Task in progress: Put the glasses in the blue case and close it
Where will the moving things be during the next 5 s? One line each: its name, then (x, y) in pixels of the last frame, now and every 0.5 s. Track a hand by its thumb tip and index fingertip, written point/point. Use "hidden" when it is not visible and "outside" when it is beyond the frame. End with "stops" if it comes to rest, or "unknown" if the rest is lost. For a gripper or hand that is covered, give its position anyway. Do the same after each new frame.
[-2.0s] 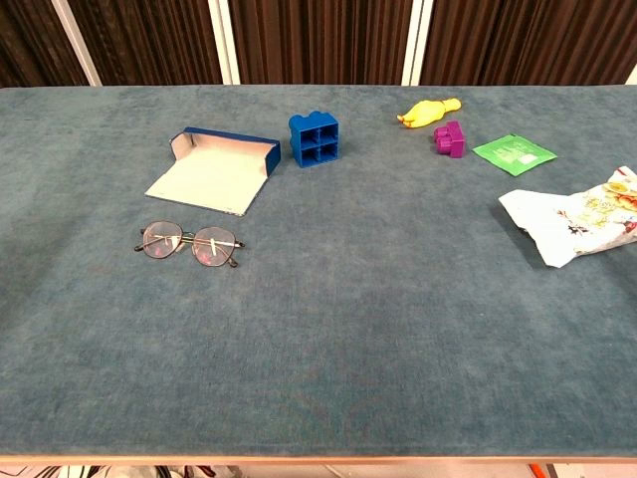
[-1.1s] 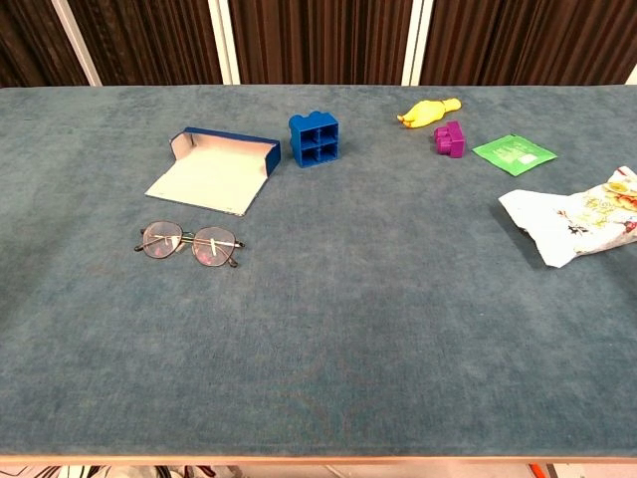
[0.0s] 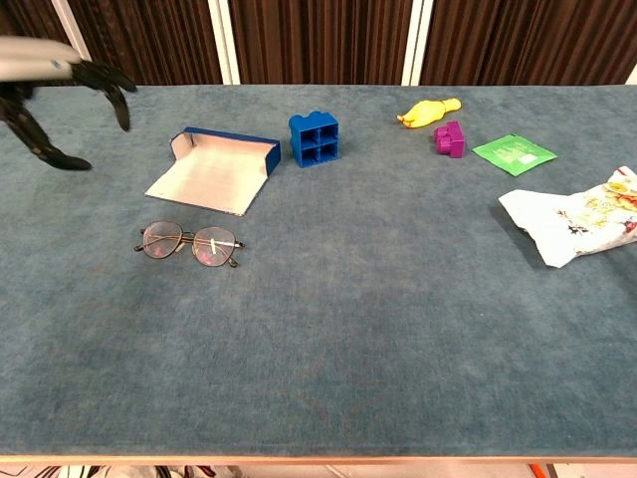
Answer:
wire-frame glasses: (189, 244) (189, 244) (189, 244) (189, 244) (189, 245) (188, 241) (190, 231) (196, 183) (197, 149) (202, 153) (204, 162)
five-fingered robot hand: (91, 166)/(126, 130) (162, 222)/(184, 203) (176, 232)/(191, 220) (190, 240)/(197, 233) (192, 240)/(196, 235) (190, 236)/(192, 232) (190, 225)/(191, 221) (192, 180)/(194, 175) (193, 145)/(194, 140) (199, 150)/(199, 145) (203, 157)/(204, 152)

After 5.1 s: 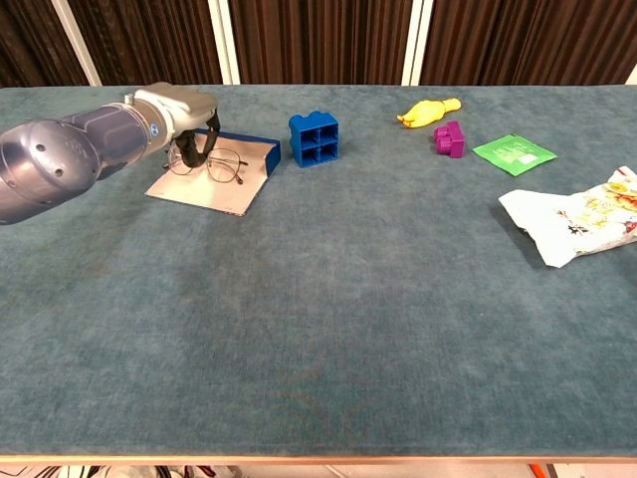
wire-frame glasses: (204, 163) (216, 161) (216, 161) (220, 164) (220, 163) (220, 163) (220, 163) (220, 163) (220, 163) (221, 162) (226, 158)
five-fingered robot hand: (204, 158)/(205, 153) (219, 157)/(219, 152) (219, 160)/(218, 153) (221, 166)/(221, 149) (203, 155)/(199, 127) (154, 184)/(147, 176) (168, 203)/(154, 200) (190, 205)/(176, 202) (194, 201)/(179, 199) (199, 205)/(184, 203) (207, 199)/(193, 196)

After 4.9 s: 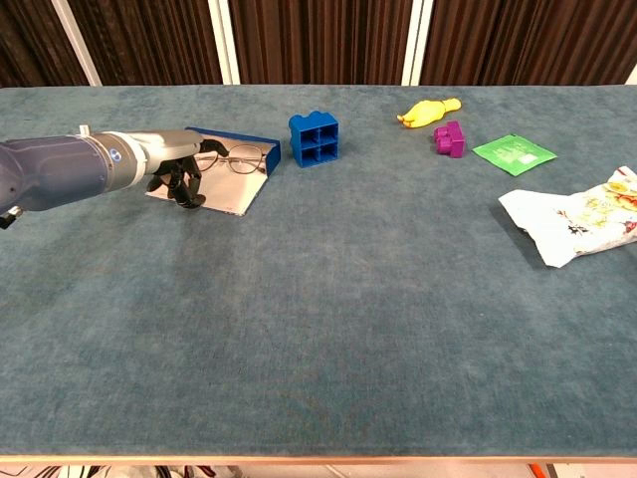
wire-frame glasses: (225, 158) (230, 154) (230, 153) (231, 153) (231, 153) (231, 153) (231, 153) (231, 153) (235, 149) (240, 144) (243, 140)
blue glasses case: (216, 169) (216, 169) (216, 169) (216, 169) (216, 169) (216, 169) (216, 169) (216, 169) (220, 164) (227, 154) (231, 147)
five-fingered robot hand: (205, 199)/(191, 196) (213, 196)/(199, 193) (212, 191)/(198, 189) (215, 190)/(201, 187) (167, 202)/(181, 147) (166, 196)/(189, 137) (176, 212)/(198, 157) (189, 209)/(209, 161) (195, 199)/(215, 155) (203, 175)/(225, 136) (213, 152)/(231, 130)

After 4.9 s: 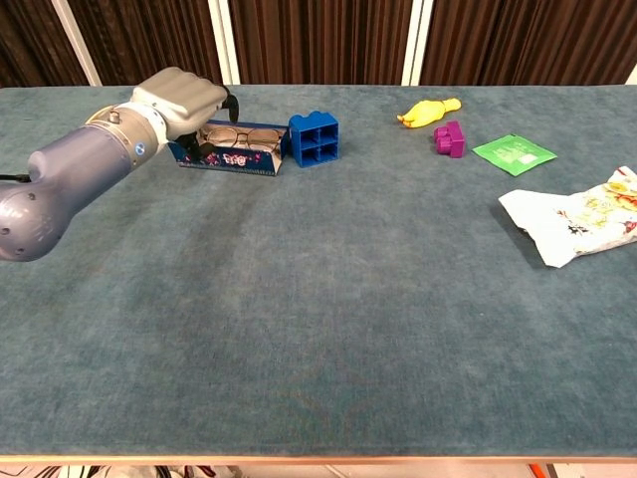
wire-frame glasses: (243, 139) (242, 141) (242, 141) (242, 141) (238, 149) (223, 165) hidden hidden hidden hidden hidden
blue glasses case: (231, 147) (230, 147) (230, 147) (230, 147) (227, 153) (213, 171) (215, 167) (220, 164) (223, 162) (226, 165) (228, 167)
five-fingered robot hand: (213, 147)/(234, 122) (212, 166)/(225, 154) (208, 167)/(214, 161) (206, 165)/(208, 159) (196, 170)/(199, 165) (180, 172)/(184, 165) (190, 148)/(195, 140) (199, 146)/(204, 139) (207, 142)/(212, 135) (217, 147)/(229, 132) (226, 151)/(244, 113)

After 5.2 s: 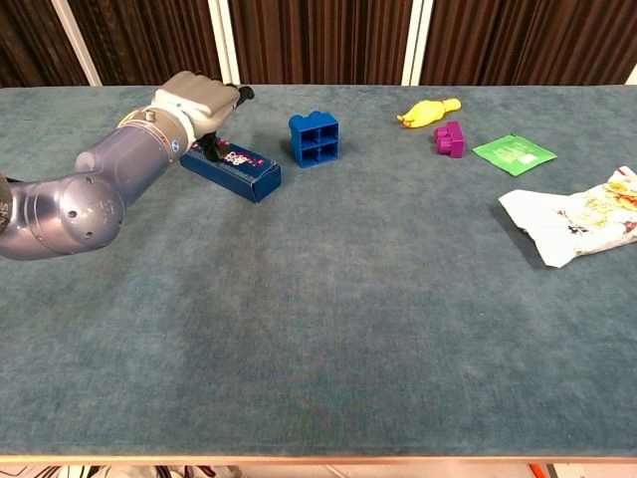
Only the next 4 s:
five-fingered robot hand: (228, 150)/(248, 98) (224, 143)/(245, 91) (210, 165)/(239, 120) (218, 172)/(241, 133) (222, 174)/(236, 144) (221, 171)/(236, 130) (158, 159)/(186, 89) (90, 149)/(123, 64) outside

